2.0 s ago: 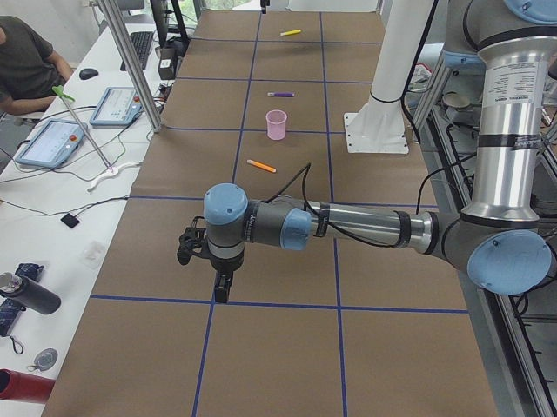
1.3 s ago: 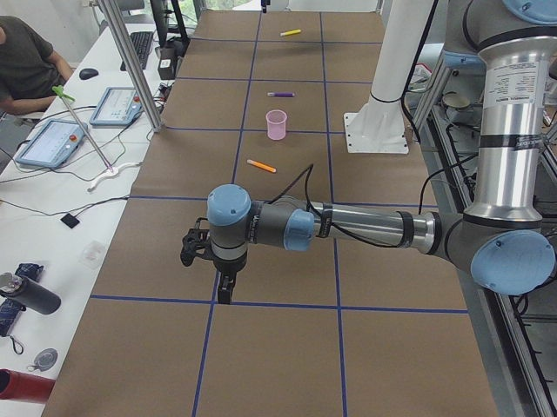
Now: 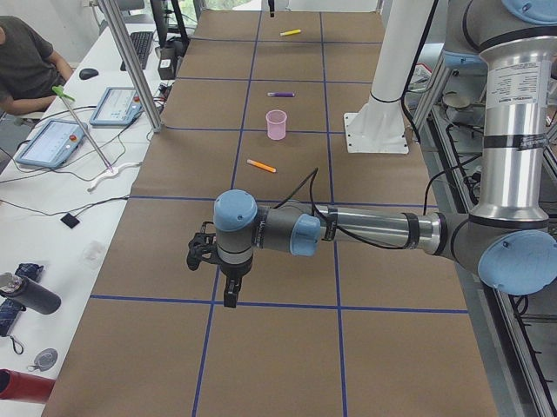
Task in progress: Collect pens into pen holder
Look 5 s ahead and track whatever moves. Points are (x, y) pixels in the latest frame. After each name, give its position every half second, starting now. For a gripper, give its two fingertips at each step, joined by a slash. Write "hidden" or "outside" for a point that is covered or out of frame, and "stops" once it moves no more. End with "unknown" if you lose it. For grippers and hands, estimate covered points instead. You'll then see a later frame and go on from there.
yellow pen: (291, 32) (291, 32) (291, 32) (291, 32) (291, 32) (291, 32) (291, 32) (291, 32) (290, 33) (286, 35) (276, 39)
robot's left gripper: (233, 303)/(240, 273) (238, 304)/(245, 274) (242, 307)/(249, 277) (245, 307)/(252, 276) stops
robot's right gripper: (273, 18)/(271, 10) (279, 23)/(275, 15) (284, 26)/(280, 18) (287, 31)/(283, 24) (290, 33)/(286, 26) (291, 34)/(288, 28) (291, 35)/(289, 29) (292, 35)/(290, 31) (291, 35)/(290, 32) (289, 36)/(288, 35) (277, 36)/(277, 34)

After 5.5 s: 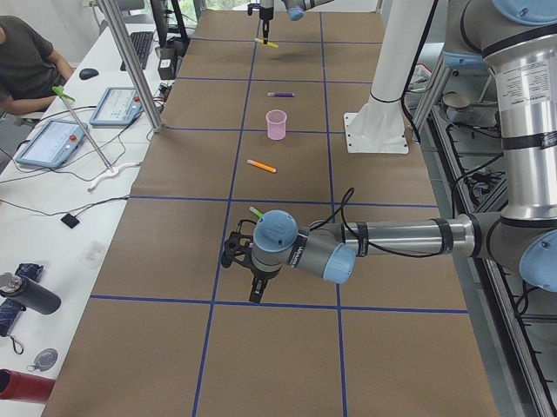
yellow pen: (266, 43) (262, 57) (258, 72) (257, 87) (262, 94) (269, 110) (274, 119) stops
robot's left gripper: (255, 296)/(265, 267) (251, 268)/(262, 241) (248, 259)/(260, 235) (247, 254)/(259, 232) (245, 254)/(258, 232) (248, 243)/(260, 223) (251, 228)/(263, 210) (261, 219)/(274, 203) (257, 221)/(273, 209) (250, 218)/(264, 209) (254, 217)/(259, 213)
robot's right gripper: (266, 43)/(266, 42) (258, 63)/(259, 62) (255, 75)/(256, 74) (255, 89)/(256, 88) (264, 100)/(265, 99) (268, 106)/(269, 104) (269, 105)/(272, 99) (267, 92)/(270, 86) (266, 83)/(268, 77) (265, 78)/(267, 72) (265, 78)/(267, 71)

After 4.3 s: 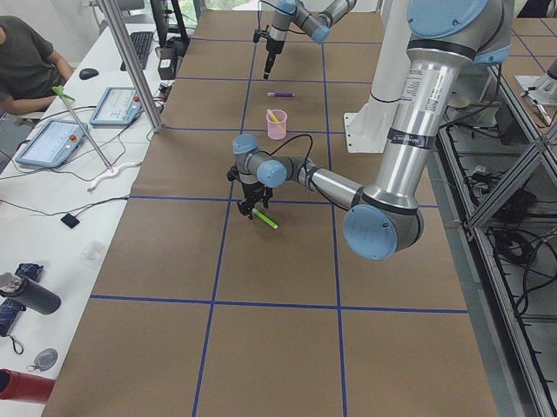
green pen: (264, 217) (264, 217) (261, 191) (258, 164) (261, 136) (268, 108) (270, 101) (270, 107) (273, 114) (276, 121) (276, 121)
robot's left gripper: (252, 219)/(267, 208) (252, 217)/(261, 211) (255, 211)/(258, 209) (248, 174)/(251, 172) (254, 127)/(256, 125) (264, 95)/(267, 94) (264, 90)/(267, 88) (263, 97)/(265, 96) (263, 100)/(268, 97) (256, 104)/(267, 92) (236, 125)/(244, 112)
robot's right gripper: (265, 80)/(267, 73) (265, 78)/(267, 71) (265, 77)/(267, 70) (263, 73)/(266, 67) (262, 69)/(264, 62) (262, 69)/(264, 62) (262, 69)/(264, 62) (262, 70)/(264, 63) (262, 71)/(264, 64) (265, 76)/(267, 69) (275, 89)/(277, 83)

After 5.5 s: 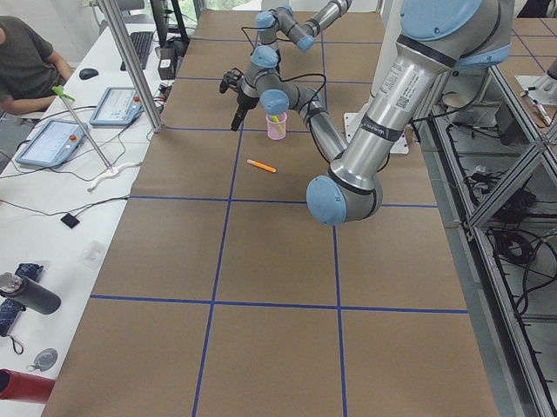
robot's left gripper: (234, 131)/(242, 116) (235, 128)/(243, 113) (235, 128)/(243, 113) (236, 129)/(243, 113) (236, 128)/(243, 113) (237, 128)/(244, 112) (238, 127)/(245, 111) (243, 132)/(251, 116) (245, 137)/(253, 121) stops
robot's right gripper: (279, 89)/(280, 82) (277, 94)/(277, 87) (279, 96)/(279, 90) (280, 96)/(280, 92) (280, 96)/(280, 92) (279, 95)/(279, 93) (268, 94)/(269, 93) (263, 97)/(264, 96) (262, 101)/(263, 100) (268, 106)/(269, 105) (270, 108)/(272, 105)

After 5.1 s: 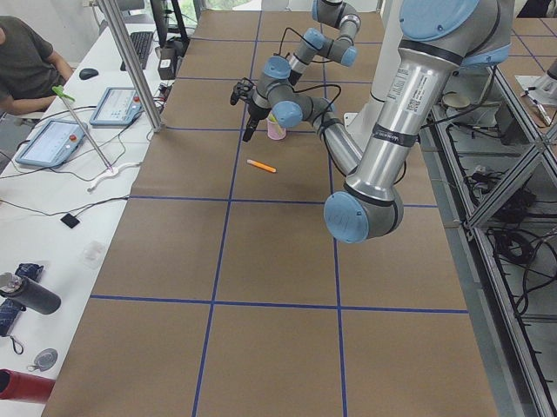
orange pen: (261, 166) (261, 166) (261, 166) (261, 166) (261, 166) (261, 166) (261, 166) (261, 166) (258, 162) (254, 150) (256, 132)
robot's left gripper: (245, 142)/(252, 126) (236, 151)/(244, 138) (233, 163)/(244, 153) (244, 165)/(256, 155) (251, 162)/(264, 151) (256, 167)/(268, 156) (257, 170)/(267, 160) (258, 169)/(266, 161) (260, 168)/(262, 165) (251, 153)/(253, 150) (247, 126)/(249, 124)
robot's right gripper: (270, 107)/(273, 103) (261, 90)/(265, 82) (256, 69)/(257, 61) (258, 56)/(259, 48) (259, 50)/(261, 42) stops

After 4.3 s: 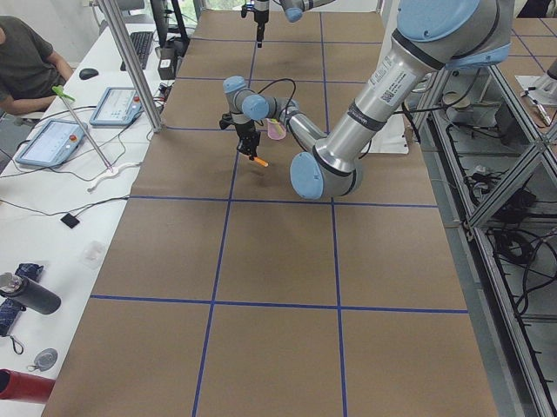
orange pen: (253, 158) (255, 140) (257, 122) (259, 105) (265, 110) (272, 116) (278, 121) stops
robot's left gripper: (254, 162)/(256, 160) (247, 137)/(249, 135) (250, 112)/(252, 110) (258, 105)/(260, 103) (267, 105)/(269, 102) (269, 110)/(273, 106) (269, 119)/(281, 106) (255, 147)/(266, 131) (229, 186)/(239, 165) (225, 231)/(233, 208) (246, 268)/(251, 241)
robot's right gripper: (260, 48)/(262, 40) (260, 48)/(262, 40) (260, 48)/(262, 40) (260, 48)/(262, 40) (260, 49)/(262, 41) (260, 50)/(262, 42) (260, 49)/(262, 41) (255, 39)/(259, 32) (255, 25)/(260, 18) (266, 17)/(270, 11) (269, 18)/(271, 12)

